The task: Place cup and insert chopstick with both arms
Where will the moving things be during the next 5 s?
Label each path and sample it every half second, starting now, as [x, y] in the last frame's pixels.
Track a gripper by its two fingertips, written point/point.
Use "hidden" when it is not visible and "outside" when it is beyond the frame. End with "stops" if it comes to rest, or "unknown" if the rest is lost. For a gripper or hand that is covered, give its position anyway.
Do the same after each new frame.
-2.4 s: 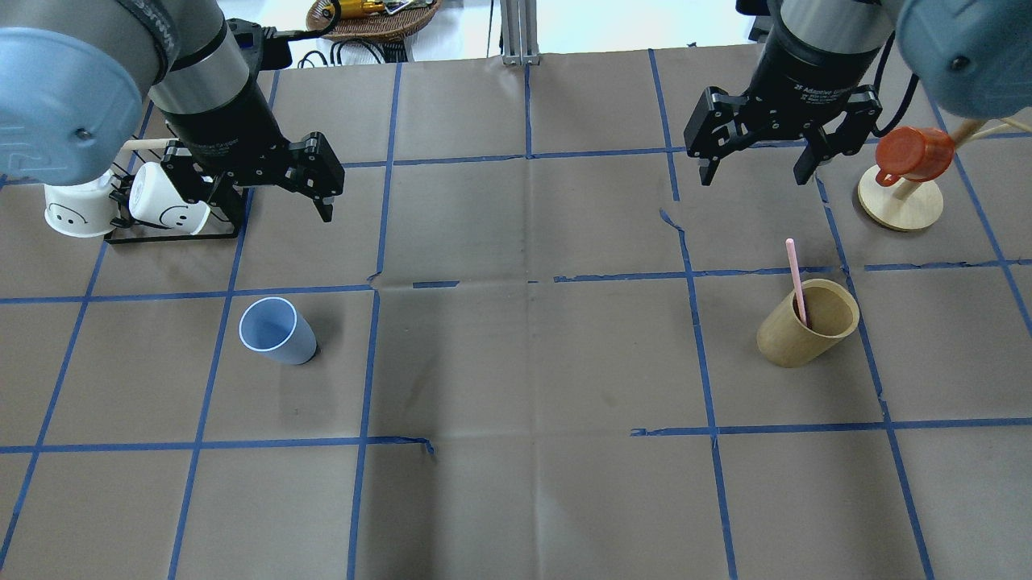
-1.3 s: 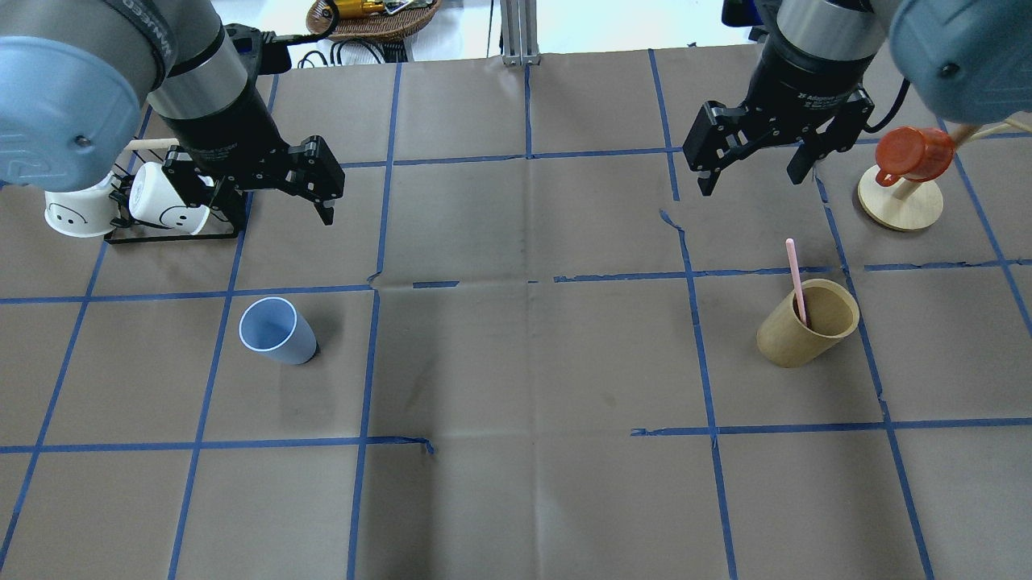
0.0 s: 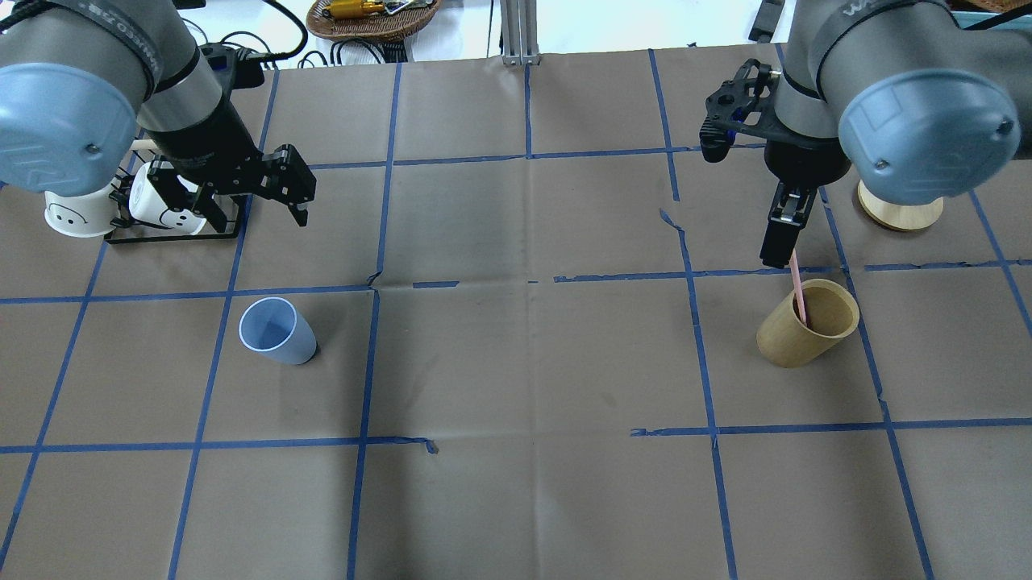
light blue cup: [277, 330] [277, 330] [277, 330] [277, 331] [278, 332] [291, 322] [344, 292] [449, 259] [509, 254] [515, 258] [516, 259]
pink chopstick: [798, 290] [798, 290] [798, 290] [798, 290] [798, 290] [798, 290] [802, 288] [809, 275] [821, 251] [817, 225] [782, 202]
robot's left gripper: [227, 224]/[302, 218] [248, 274]/[314, 272] [258, 302]/[321, 301] [272, 331]/[329, 330] [290, 333]/[312, 332] [303, 321]/[305, 321] [388, 277]/[391, 276] [494, 240]/[497, 239] [535, 248]/[538, 248] [537, 256]/[539, 256] [521, 249]/[560, 247]
robot's right gripper: [772, 260]/[794, 202] [761, 278]/[784, 222] [777, 278]/[800, 223] [784, 279]/[806, 226] [780, 278]/[802, 228] [783, 273]/[799, 236] [790, 252]/[793, 247] [794, 226]/[796, 221] [806, 201]/[809, 196] [813, 174]/[816, 168] [796, 135]/[799, 129]

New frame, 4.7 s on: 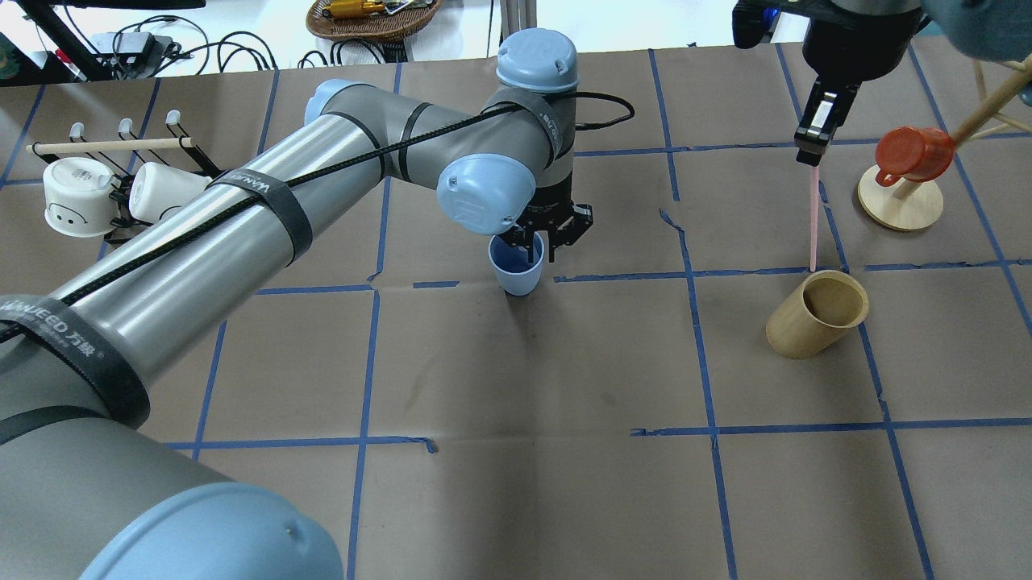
pink chopstick: [814, 216] [766, 195] [717, 175] [666, 157] [586, 167] [503, 202] [509, 216] [516, 230] [524, 244] [544, 251] [545, 251]
robot's left gripper: [536, 257]/[542, 256] [508, 234]/[564, 231] [387, 183]/[460, 177] [288, 178]/[365, 171] [266, 201]/[347, 194] [264, 204]/[345, 197] [264, 204]/[345, 197] [264, 204]/[345, 197] [265, 205]/[346, 198] stops
robot's right gripper: [809, 162]/[812, 156] [778, 124]/[781, 118] [729, 104]/[732, 99] [672, 95]/[675, 90] [548, 107]/[553, 102] [496, 143]/[501, 137] [498, 155]/[503, 150] [503, 177]/[507, 172] [489, 188]/[521, 153] [488, 154]/[536, 102] [644, 75]/[692, 28]

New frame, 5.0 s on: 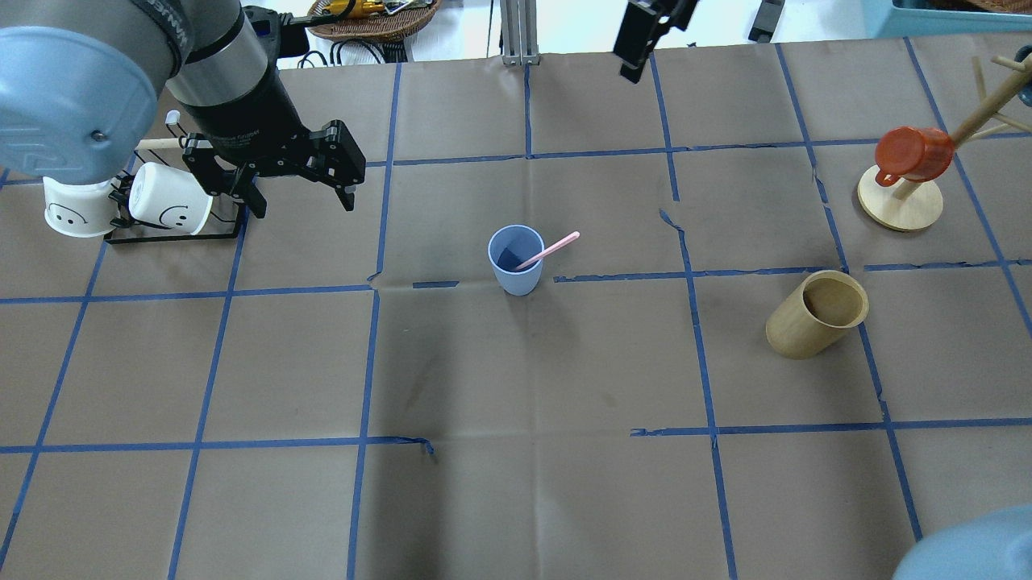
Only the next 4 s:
robot's left gripper: [268, 211]/[349, 204] [269, 212]/[350, 206] [268, 213]/[349, 205] [269, 217]/[350, 210] [272, 230]/[352, 223] [265, 264]/[346, 260] [248, 255]/[331, 253] [243, 253]/[327, 251] [262, 230]/[343, 224]
robot's right gripper: [625, 80]/[671, 32] [734, 103]/[793, 77] [734, 221]/[806, 198] [753, 255]/[838, 245] [753, 224]/[842, 221] [731, 219]/[819, 224] [714, 222]/[803, 227] [718, 226]/[808, 229] [722, 227]/[812, 229]

